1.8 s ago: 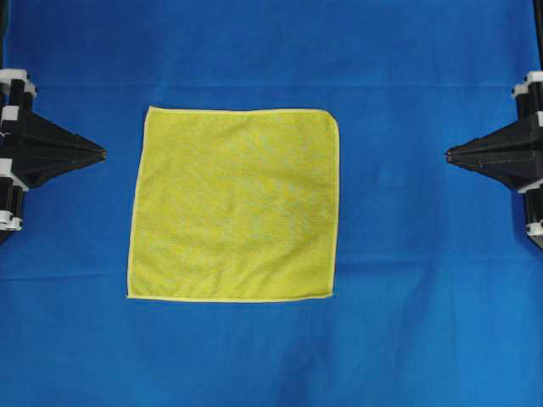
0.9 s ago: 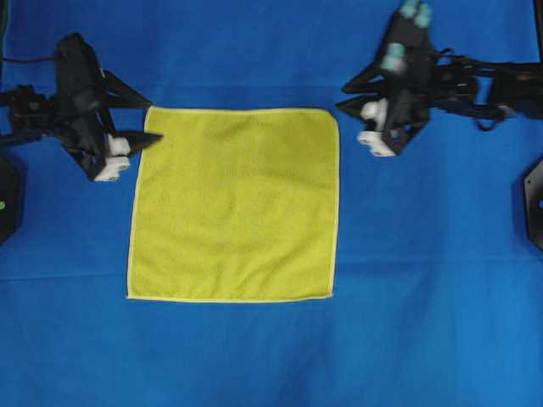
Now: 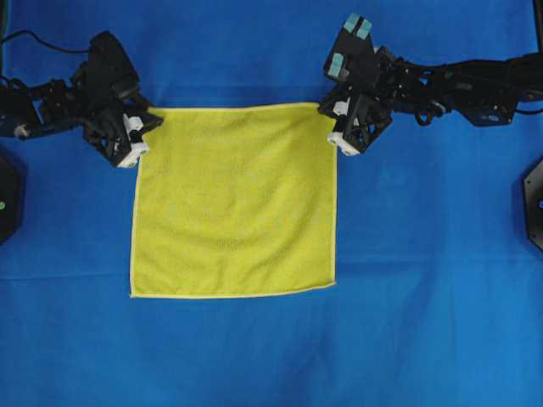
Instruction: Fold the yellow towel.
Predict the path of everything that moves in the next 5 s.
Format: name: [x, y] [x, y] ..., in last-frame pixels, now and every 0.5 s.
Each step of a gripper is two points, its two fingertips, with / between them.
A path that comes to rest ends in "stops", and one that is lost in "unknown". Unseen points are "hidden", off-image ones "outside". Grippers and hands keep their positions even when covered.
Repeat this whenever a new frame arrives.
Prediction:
yellow towel: [235, 201] [236, 205] [236, 209] [236, 227] [235, 247] stops
robot's left gripper: [157, 106]/[165, 120] [157, 112]/[160, 117] [157, 114]/[159, 119] [158, 186]/[159, 192] [152, 271]/[152, 277] [153, 283]/[152, 292] [151, 264]/[143, 311] [151, 201]/[153, 243] [149, 182]/[156, 219] [150, 203]/[151, 211] [152, 207]/[153, 213]
robot's right gripper: [320, 111]/[328, 97] [321, 112]/[328, 98] [325, 110]/[332, 96] [322, 173]/[328, 158] [323, 245]/[326, 229] [321, 256]/[324, 238] [317, 282]/[320, 230] [318, 224]/[330, 180] [317, 214]/[331, 173] [325, 212]/[329, 198] [326, 212]/[331, 197]

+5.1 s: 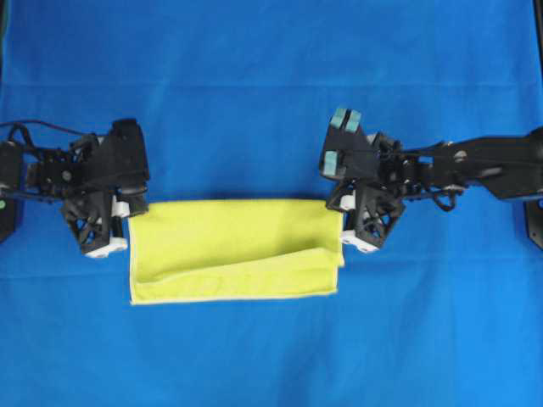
yellow towel: [235, 249] [238, 214] [271, 197] [305, 183] [338, 168] [362, 158] [345, 167] [327, 175] [308, 178] [298, 176] [296, 174]
robot's left gripper: [152, 206]/[153, 213] [143, 204]/[143, 212] [177, 242]/[175, 251] [271, 281]/[268, 291] [305, 287]/[303, 297] [387, 283]/[385, 293] [382, 276]/[380, 284] [295, 276]/[293, 284] [301, 277]/[298, 292] [301, 264]/[290, 317] [251, 184]/[246, 240]
robot's right gripper: [328, 209]/[333, 195] [338, 188]/[342, 171] [340, 133]/[346, 117] [333, 56]/[342, 41] [323, 43]/[332, 29] [377, 41]/[387, 27] [360, 47]/[369, 33] [303, 62]/[312, 48] [293, 69]/[300, 54] [282, 88]/[297, 46] [303, 120]/[315, 72]

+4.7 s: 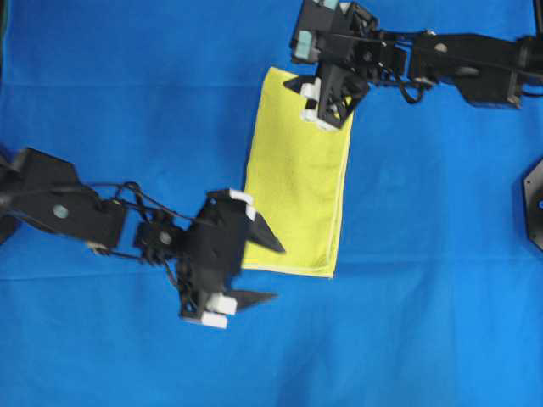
yellow towel: [296, 174] [296, 174] [296, 174] [296, 174] [296, 174] [296, 174] [296, 174] [297, 165] [298, 154] [299, 151] [298, 177]
robot's left gripper: [290, 246]/[280, 300] [210, 152]/[208, 208] [136, 126]/[135, 182] [143, 128]/[143, 183] [220, 89]/[231, 135] [267, 57]/[285, 94] [277, 67]/[284, 81] [278, 74]/[281, 80] [276, 42]/[280, 48] [270, 68]/[273, 75] [260, 166]/[261, 174]
robot's right gripper: [280, 92]/[295, 48] [339, 144]/[348, 93] [398, 158]/[405, 109] [396, 153]/[405, 106] [355, 101]/[375, 64] [337, 101]/[357, 67] [337, 94]/[346, 79] [337, 87]/[345, 73] [341, 52]/[350, 37] [341, 73]/[349, 57] [340, 163]/[345, 145]

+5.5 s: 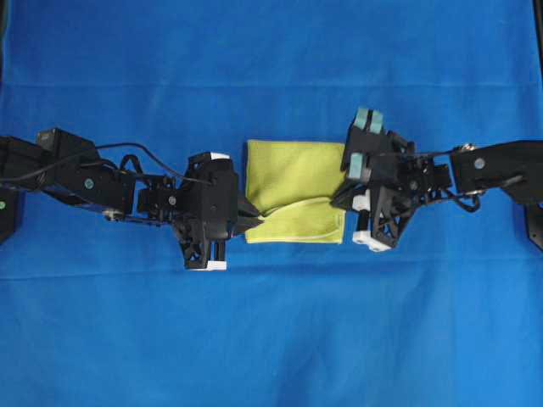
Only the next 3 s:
robot's left gripper: [256, 224]/[255, 232] [258, 221]/[257, 238] [259, 206]/[255, 248] [207, 183]/[201, 231] [126, 160]/[119, 210] [93, 162]/[86, 209] [93, 162]/[86, 209]
robot's right gripper: [337, 208]/[341, 191] [334, 214]/[338, 194] [326, 231]/[335, 188] [363, 218]/[367, 166] [452, 190]/[453, 135] [460, 197]/[460, 146] [460, 197]/[460, 146]

